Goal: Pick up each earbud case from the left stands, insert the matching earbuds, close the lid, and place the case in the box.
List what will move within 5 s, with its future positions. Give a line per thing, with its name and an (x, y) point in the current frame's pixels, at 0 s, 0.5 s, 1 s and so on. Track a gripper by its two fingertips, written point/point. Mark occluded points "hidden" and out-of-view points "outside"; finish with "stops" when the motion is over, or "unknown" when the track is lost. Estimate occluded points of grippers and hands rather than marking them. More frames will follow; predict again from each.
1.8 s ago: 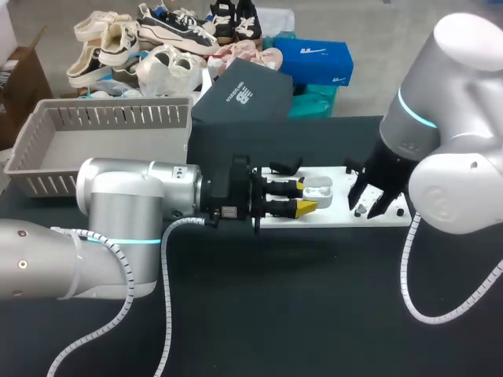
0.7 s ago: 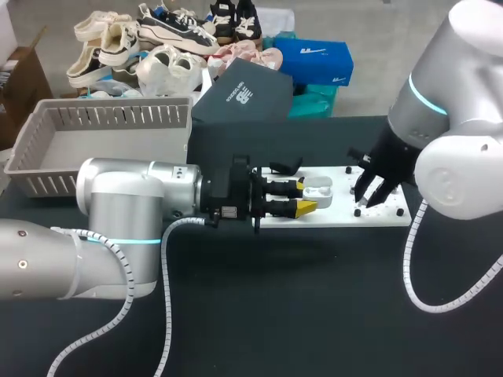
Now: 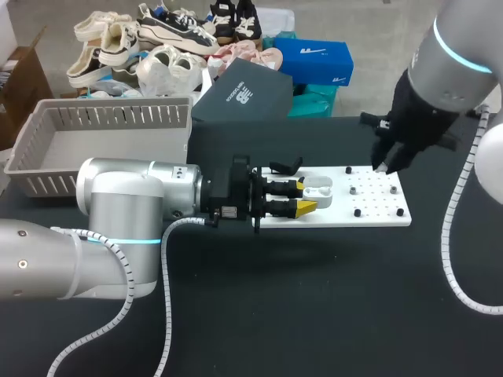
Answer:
white earbud: (381, 168) (351, 167) (327, 172) (325, 175) (321, 178) (317, 182) (314, 184) stops
robot's right gripper: (380, 168)/(388, 171) (347, 166)/(355, 166) (323, 173)/(331, 172) (321, 176)/(329, 175) (316, 173)/(323, 173) (311, 180)/(319, 179) (310, 183)/(318, 183) stops

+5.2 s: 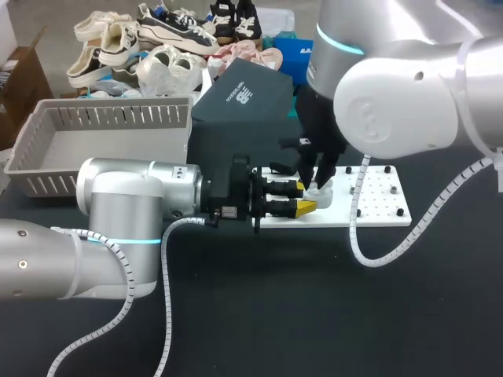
white earbud case: (317, 193) (317, 193) (317, 193) (317, 193) (317, 194) (317, 195) (317, 196) (315, 193) (273, 177) (214, 165) (166, 150)
robot's left gripper: (315, 194)/(316, 205) (315, 194)/(316, 205) (315, 194)/(316, 205) (315, 194)/(316, 205) (315, 194)/(316, 205) (315, 194)/(316, 205) (315, 194)/(316, 205) (312, 191)/(313, 201) (268, 176)/(270, 186) (207, 165)/(210, 174) (156, 151)/(162, 158)
robot's right gripper: (309, 187)/(317, 186) (309, 188)/(317, 187) (296, 187)/(326, 184) (309, 173)/(359, 177) (320, 167)/(368, 176) (324, 176)/(372, 183) (326, 177)/(375, 184) (347, 171)/(396, 176) (368, 169)/(414, 177) stops

